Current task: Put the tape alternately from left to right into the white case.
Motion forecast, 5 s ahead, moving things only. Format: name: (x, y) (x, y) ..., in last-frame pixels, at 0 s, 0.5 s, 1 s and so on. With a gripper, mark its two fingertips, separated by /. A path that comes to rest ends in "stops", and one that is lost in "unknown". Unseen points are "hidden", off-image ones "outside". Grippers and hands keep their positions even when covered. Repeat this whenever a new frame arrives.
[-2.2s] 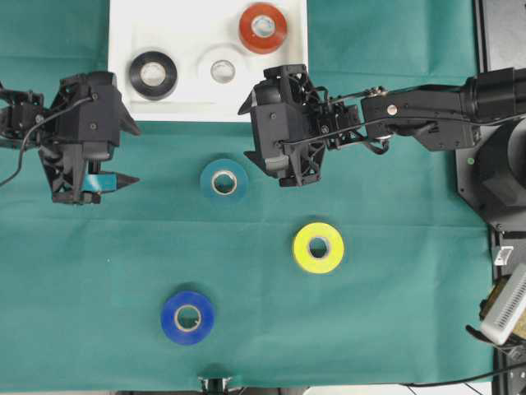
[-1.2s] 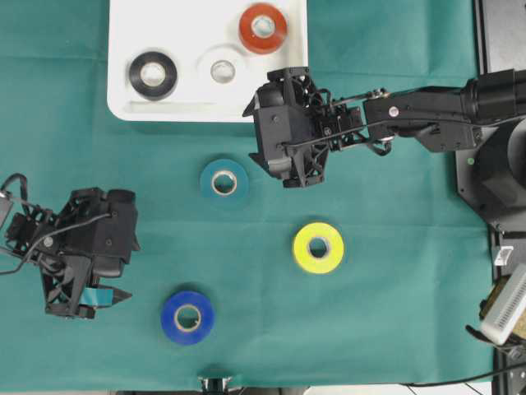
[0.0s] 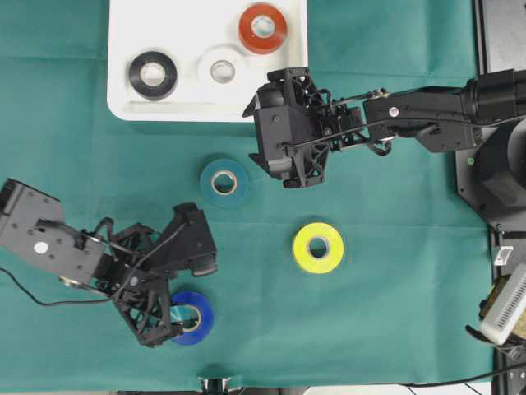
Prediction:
blue tape roll: (187, 318) (187, 318) (188, 313) (181, 312) (167, 302) (163, 258) (163, 176) (154, 92) (150, 48) (152, 36) (151, 31)
robot's left gripper: (175, 269)/(189, 320) (180, 272)/(194, 322) (181, 288)/(185, 302) (180, 288)/(183, 302) (159, 276)/(162, 291) (158, 241)/(161, 255) (159, 151)/(164, 165) (150, 69)/(156, 82) (137, 17)/(145, 29) (143, 8)/(150, 21) outside/(158, 39)
robot's right gripper: (252, 163)/(249, 109) (252, 163)/(249, 109) (252, 164)/(250, 109) (252, 164)/(250, 109) (254, 165)/(252, 110) (255, 165)/(252, 111) (255, 172)/(251, 117) (256, 178)/(250, 124) (257, 190)/(249, 135) stops

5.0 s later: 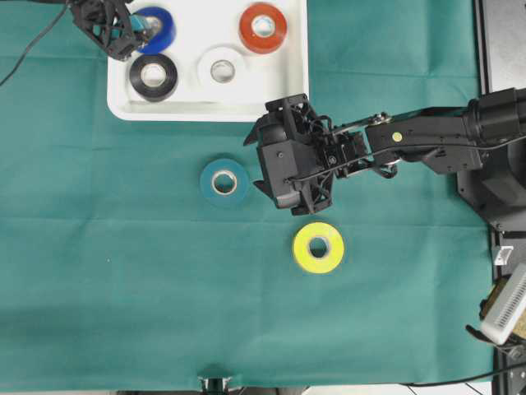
robot's left gripper: outside/(158, 39) outside/(159, 44) (148, 64)/(159, 118) (142, 119)/(142, 177) stops
robot's right gripper: (257, 192)/(249, 138) (257, 193)/(250, 139) (260, 205)/(250, 151) (260, 205)/(250, 151) (263, 213)/(251, 159) (301, 243)/(283, 191) (323, 250)/(303, 198) (324, 262)/(306, 213) (316, 264)/(298, 215) (308, 245)/(304, 233) (306, 241)/(304, 236)

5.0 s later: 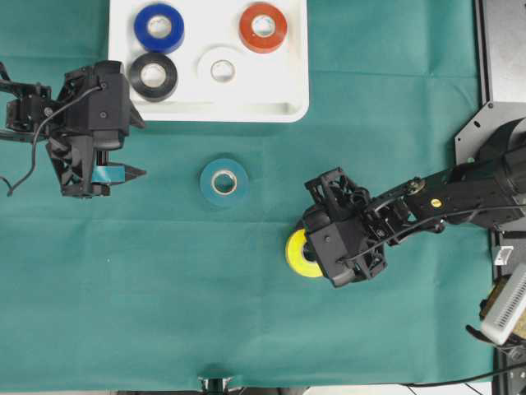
yellow tape roll: (311, 252) (308, 251) (290, 212) (278, 144) (278, 83) (273, 71) (269, 71) stops
robot's left gripper: (145, 121)/(145, 178) (145, 121)/(144, 178) (143, 121)/(142, 178) (144, 121)/(143, 179) (144, 122)/(143, 179) (144, 121)/(143, 179) (143, 122)/(142, 179) (144, 122)/(143, 179) (144, 122)/(143, 179) (147, 121)/(146, 179) (156, 128)/(153, 186)
robot's right gripper: (306, 241)/(304, 236) (305, 239)/(303, 233) (290, 204)/(288, 198) (279, 128)/(279, 122) (282, 64)/(283, 58) (277, 57)/(279, 51) (274, 72)/(282, 35) (273, 80)/(285, 28) (280, 113)/(286, 60) (294, 156)/(293, 101) (295, 157)/(294, 102)

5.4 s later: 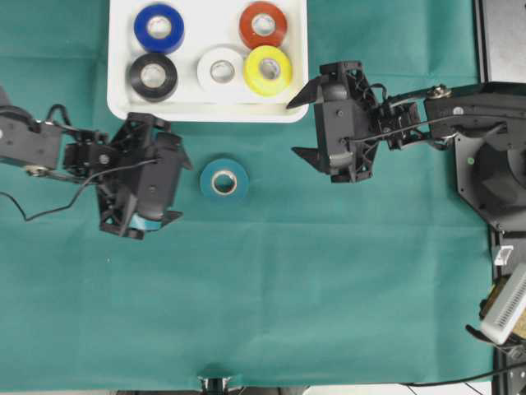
robot's left gripper: (193, 163)/(179, 219) (218, 183)/(201, 236) (230, 187)/(214, 239) (227, 181)/(212, 231) (221, 199)/(218, 211) (220, 198)/(217, 210) (212, 192)/(208, 205) (214, 132)/(212, 145) (216, 66)/(216, 79) (213, 35)/(214, 48) (213, 17)/(214, 67)

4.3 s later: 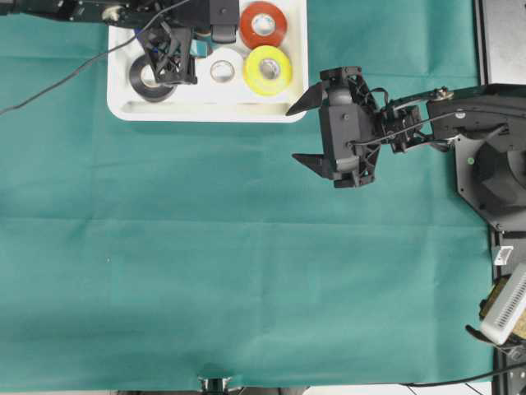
robot's left gripper: (213, 36)/(214, 49) (213, 32)/(214, 52) (211, 20)/(211, 75) (200, 64)/(193, 121) (186, 113)/(178, 170) (179, 139)/(171, 195) (180, 139)/(173, 195) (172, 134)/(165, 192) (145, 129)/(143, 188) (122, 122)/(119, 182) (96, 110)/(94, 173)
robot's right gripper: (296, 164)/(294, 110) (296, 164)/(293, 110) (296, 164)/(293, 110) (296, 164)/(294, 110) (295, 165)/(292, 111) (294, 168)/(290, 114) (294, 171)/(289, 116) (299, 169)/(294, 113) (323, 166)/(322, 110) (355, 164)/(354, 105) (379, 161)/(380, 103)

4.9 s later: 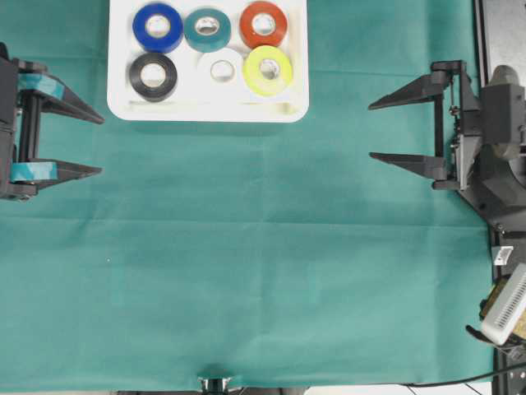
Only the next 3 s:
robot's left gripper: (102, 114)/(99, 176) (73, 98)/(72, 161) (45, 94)/(43, 157) (36, 93)/(35, 155) stops
robot's right gripper: (376, 163)/(375, 104) (384, 161)/(385, 104) (389, 162)/(390, 106) (392, 164)/(393, 108) stops

